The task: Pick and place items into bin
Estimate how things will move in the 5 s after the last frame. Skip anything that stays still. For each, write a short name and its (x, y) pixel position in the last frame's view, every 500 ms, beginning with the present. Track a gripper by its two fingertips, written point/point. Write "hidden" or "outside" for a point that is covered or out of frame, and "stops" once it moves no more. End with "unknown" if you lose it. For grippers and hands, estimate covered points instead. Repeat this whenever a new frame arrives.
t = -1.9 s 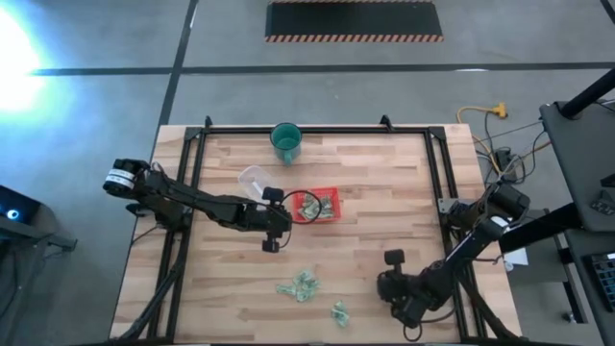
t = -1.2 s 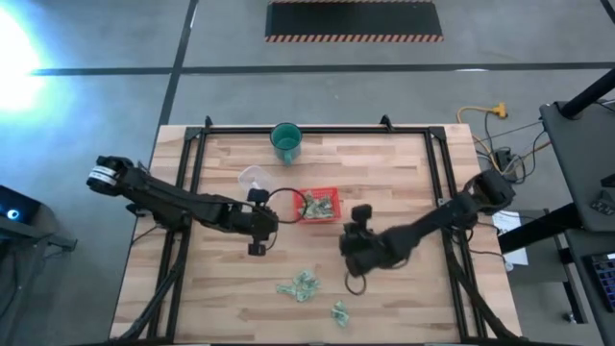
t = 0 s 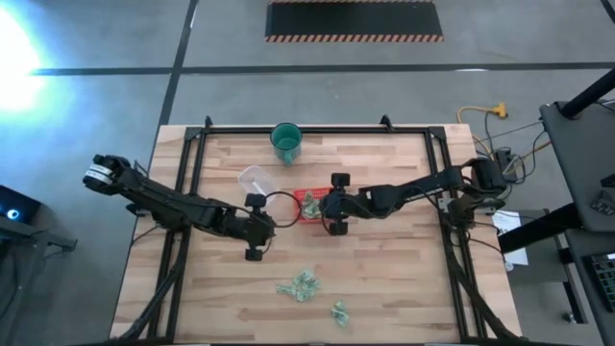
green wrapped candy: (286, 289) (286, 289) (286, 289) (286, 289) (286, 289) (287, 289) (292, 274) (301, 228) (309, 206) stops
robot's left gripper: (276, 224)/(275, 233) (278, 256)/(276, 264) (286, 277)/(284, 286) (291, 287)/(288, 295) (289, 288)/(287, 296) (287, 290)/(287, 292) (289, 271)/(289, 272) (299, 229)/(299, 230) (309, 201)/(309, 202) (312, 198)/(312, 199) (312, 196)/(312, 202)
robot's right gripper: (323, 204)/(323, 198) (334, 208)/(334, 201) (341, 218)/(341, 212) (347, 223)/(347, 217) (350, 221)/(351, 216) (351, 222)/(351, 218) (352, 222)/(353, 218) (354, 225)/(354, 222) (355, 227)/(355, 224) (355, 227)/(356, 224) (356, 234)/(356, 231)

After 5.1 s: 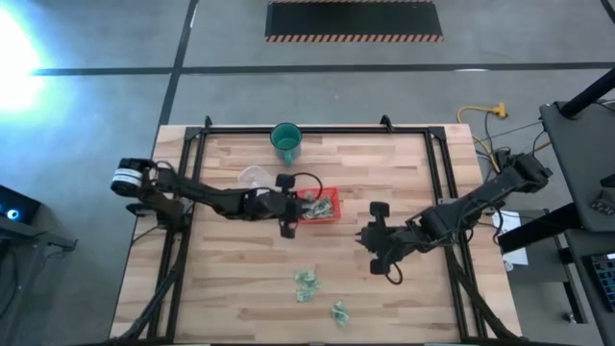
green wrapped candy: (339, 309) (339, 309) (339, 309) (339, 309) (338, 309) (338, 309) (338, 302) (343, 285) (343, 284) (340, 283) hidden
green wrapped candy: (341, 318) (341, 318) (341, 318) (341, 318) hidden hidden (338, 309) (336, 299) (336, 299) (336, 299) hidden
robot's left gripper: (309, 200)/(310, 206) (292, 228)/(291, 234) (290, 234)/(289, 240) (289, 234)/(288, 240) (286, 234)/(285, 240) stops
robot's right gripper: (356, 239)/(356, 236) (354, 274)/(353, 271) (358, 317)/(356, 314) (344, 325)/(342, 322) (343, 320)/(342, 317) (343, 323)/(342, 320) (343, 306)/(342, 303) (350, 280)/(350, 277) (347, 284)/(346, 276) (342, 283)/(340, 273) (340, 284)/(339, 275)

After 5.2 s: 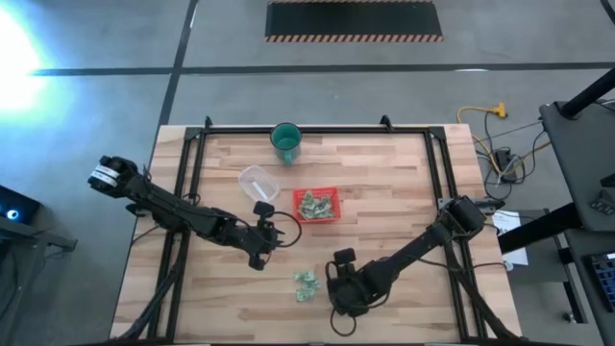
robot's left gripper: (284, 234)/(283, 239) (284, 234)/(283, 239) (284, 234)/(283, 240) (284, 234)/(283, 240) (284, 234)/(283, 240) (287, 250)/(286, 256) (294, 265)/(291, 270) (300, 274)/(298, 279) (300, 276)/(297, 282) (299, 277)/(296, 282) (298, 276)/(298, 276)
robot's right gripper: (341, 284)/(339, 277) (341, 279)/(341, 278) (335, 248)/(335, 248) (329, 204)/(329, 204) (330, 198)/(330, 195) (335, 210)/(337, 203) (353, 244)/(353, 236) (364, 253)/(364, 246) stops

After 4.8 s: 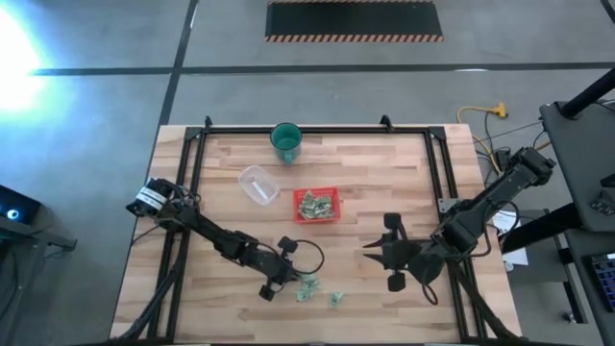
green wrapped candy: (307, 277) (307, 269) (310, 249) (313, 213) (312, 206) stops
robot's left gripper: (297, 278)/(297, 279) (301, 269)/(301, 269) (307, 253)/(307, 253) (310, 211)/(310, 211) (309, 203)/(309, 204) (307, 204)/(307, 210) (294, 224)/(294, 230) stops
robot's right gripper: (364, 253)/(363, 248) (364, 253)/(363, 248) (364, 253)/(363, 248) (364, 253)/(363, 248) (364, 253)/(363, 248) (358, 260)/(358, 255) (351, 308)/(348, 304) (338, 316)/(335, 310) (339, 311)/(335, 301) (335, 309)/(331, 300) (334, 307)/(331, 299)

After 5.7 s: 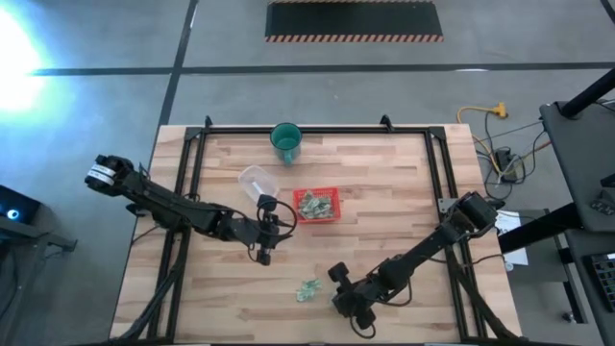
green wrapped candy: (336, 299) (337, 286) (331, 248) (324, 224) (317, 205) stops
robot's left gripper: (293, 226)/(292, 233) (292, 226)/(292, 233) (292, 226)/(292, 233) (292, 226)/(291, 233) (292, 226)/(291, 233) (291, 233)/(289, 240) (289, 267)/(286, 273) (296, 293)/(293, 299) (302, 294)/(299, 300) (301, 292)/(295, 303) (301, 291)/(294, 303)
robot's right gripper: (333, 301)/(333, 301) (333, 288)/(333, 288) (330, 243)/(330, 243) (325, 209)/(325, 209) (327, 206)/(328, 205) (330, 208)/(330, 202) (342, 231)/(343, 226) (349, 247)/(349, 242) stops

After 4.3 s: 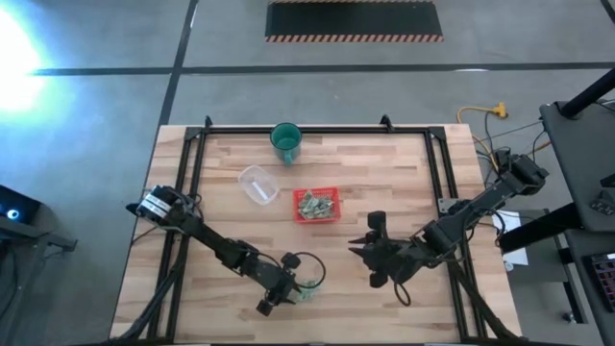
green wrapped candy: (305, 294) (305, 294) (306, 294) (308, 291) (306, 285) (305, 272) (309, 251) (317, 219) (321, 204) stops
robot's left gripper: (300, 293)/(296, 302) (300, 291)/(294, 303) (301, 290)/(295, 302) (307, 289)/(303, 298) (305, 291)/(305, 292) (298, 281)/(298, 282) (302, 261)/(302, 262) (307, 214)/(307, 215) (306, 199)/(306, 200) (306, 197)/(306, 204) (284, 218)/(283, 225)
robot's right gripper: (349, 247)/(349, 243) (349, 247)/(349, 243) (349, 247)/(349, 243) (350, 247)/(350, 243) (350, 247)/(350, 243) (350, 247)/(350, 242) (350, 247)/(350, 242) (350, 247)/(350, 242) (350, 247)/(350, 242) (350, 247)/(350, 243) (341, 266)/(340, 261)

